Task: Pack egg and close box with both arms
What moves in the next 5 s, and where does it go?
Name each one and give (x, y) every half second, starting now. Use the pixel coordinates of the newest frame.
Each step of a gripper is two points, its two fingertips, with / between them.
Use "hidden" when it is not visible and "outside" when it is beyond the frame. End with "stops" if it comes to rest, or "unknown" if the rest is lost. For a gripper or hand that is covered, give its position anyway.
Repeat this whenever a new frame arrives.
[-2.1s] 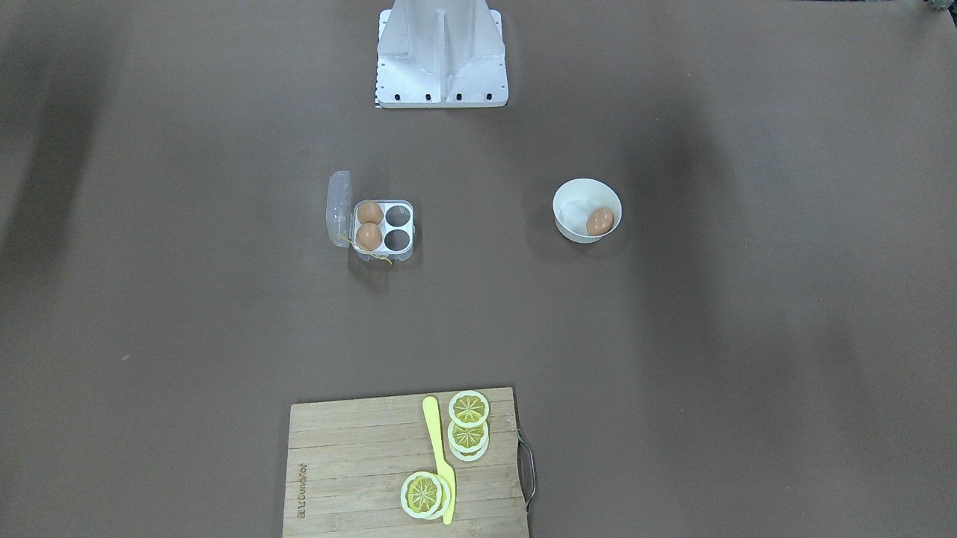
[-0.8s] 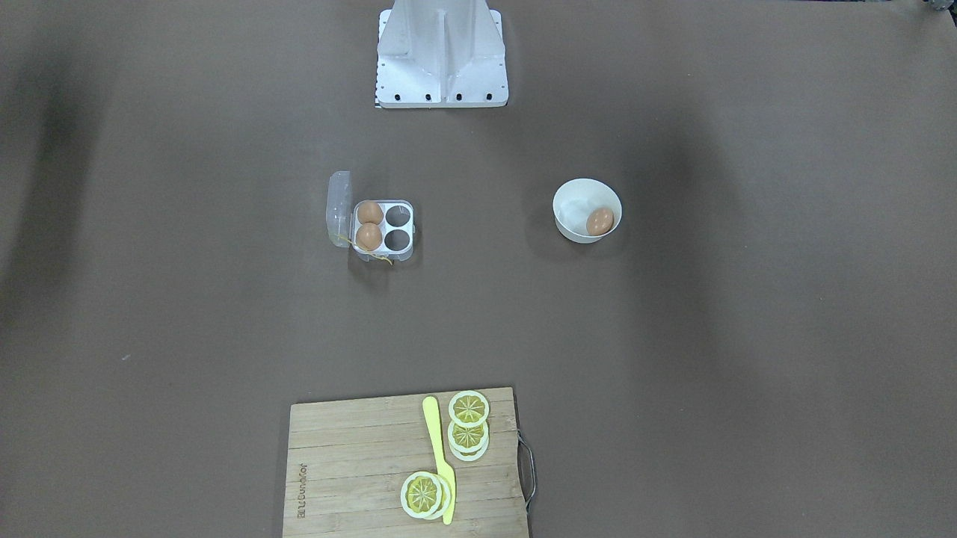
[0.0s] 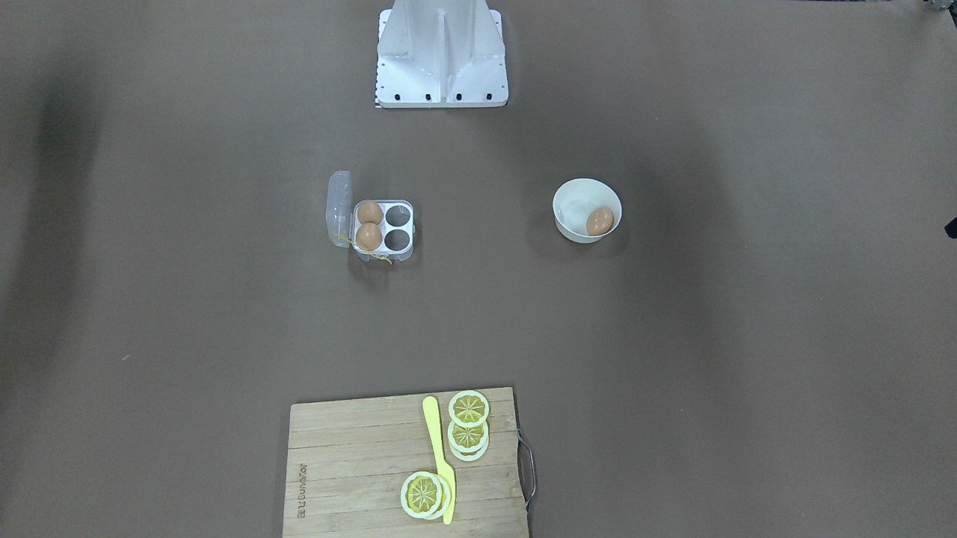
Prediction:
robot's left gripper: outside/(950, 234) (909, 274)/(847, 237) (798, 249)/(746, 211) (694, 230)/(647, 198) (630, 209)/(587, 184) (601, 209)/(560, 190) (598, 208)/(561, 190) (608, 217)/(571, 198) stops
robot's right gripper: outside outside (54, 172)/outside (171, 191)/(114, 198) (226, 196)/(179, 200) (233, 193)/(185, 198) stops

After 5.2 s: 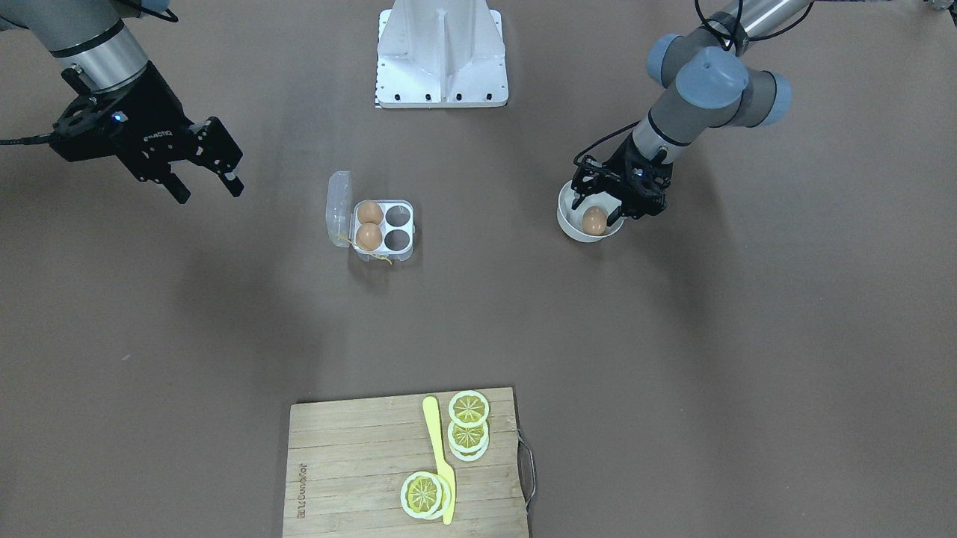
brown egg: (594, 221) (587, 220) (563, 216) (537, 212) (511, 208) (471, 199) (429, 189) (401, 197) (395, 202) (393, 206) (395, 211)
robot's left gripper: (606, 223)/(573, 207) (596, 222)/(574, 211) (594, 221)/(574, 211) (577, 207)/(556, 194) (532, 213)/(512, 197) (476, 205)/(458, 184) (431, 195)/(414, 175) (410, 204)/(394, 186) (409, 210)/(392, 192) (403, 213)/(387, 196) (407, 215)/(379, 185)

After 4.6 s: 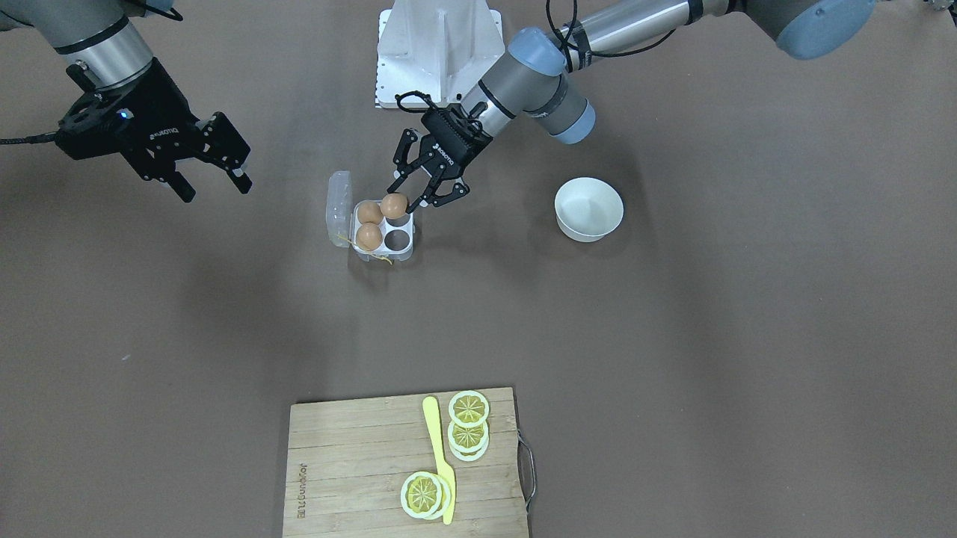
clear plastic egg box lid: (339, 208) (339, 208) (339, 208) (339, 208) (351, 211) (367, 217) (380, 221) stops
robot's left gripper: (402, 213)/(386, 196) (409, 215)/(377, 180) (408, 201)/(371, 158) (461, 223)/(420, 177) (584, 252)/(538, 206) (639, 258)/(592, 213) (706, 265)/(657, 223) (867, 285)/(810, 251) outside/(942, 247) outside outside
robot's right gripper: (246, 190)/(193, 197) (247, 189)/(193, 197) (251, 189)/(198, 197) (271, 201)/(236, 208) (302, 210)/(302, 210) (359, 208)/(359, 208) (369, 202)/(369, 202) (363, 192)/(336, 194) (310, 201)/(248, 205) (199, 206)/(128, 216) (78, 207)/(1, 218)

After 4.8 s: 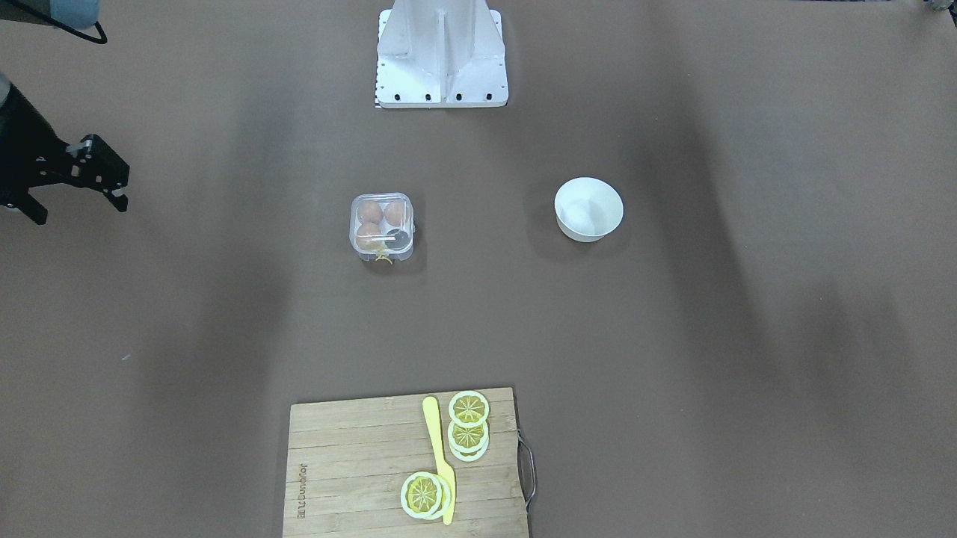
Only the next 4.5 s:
robot's right gripper: (124, 206)/(48, 218) outside outside outside outside outside outside outside stops

